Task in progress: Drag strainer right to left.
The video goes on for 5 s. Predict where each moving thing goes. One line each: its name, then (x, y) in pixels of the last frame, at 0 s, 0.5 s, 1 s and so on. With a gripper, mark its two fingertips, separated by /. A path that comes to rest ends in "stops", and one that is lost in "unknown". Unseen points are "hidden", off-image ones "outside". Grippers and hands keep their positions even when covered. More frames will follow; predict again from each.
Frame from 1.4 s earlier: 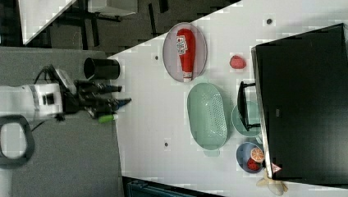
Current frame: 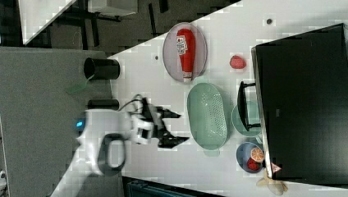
green oval strainer: (207, 116) (207, 116) (205, 116) (198, 116) (191, 116) (181, 116) (171, 117) (162, 118) (153, 119) (147, 120) (144, 122)
black robot gripper: (181, 116)/(190, 138) (196, 108)/(202, 129) (205, 102)/(209, 123) (195, 104)/(199, 125) (186, 107)/(190, 127) (176, 108)/(179, 128) (167, 108)/(169, 127) (158, 109)/(160, 128) (151, 111)/(152, 128) (146, 112)/(147, 129) (144, 114)/(146, 131)

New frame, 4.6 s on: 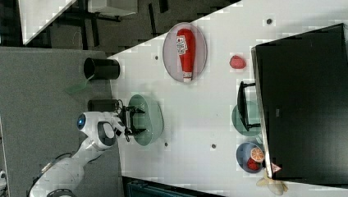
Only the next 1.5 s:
black robot gripper: (145, 112)/(146, 130) (144, 114)/(146, 131) (137, 108)/(141, 126) (115, 87)/(127, 108)

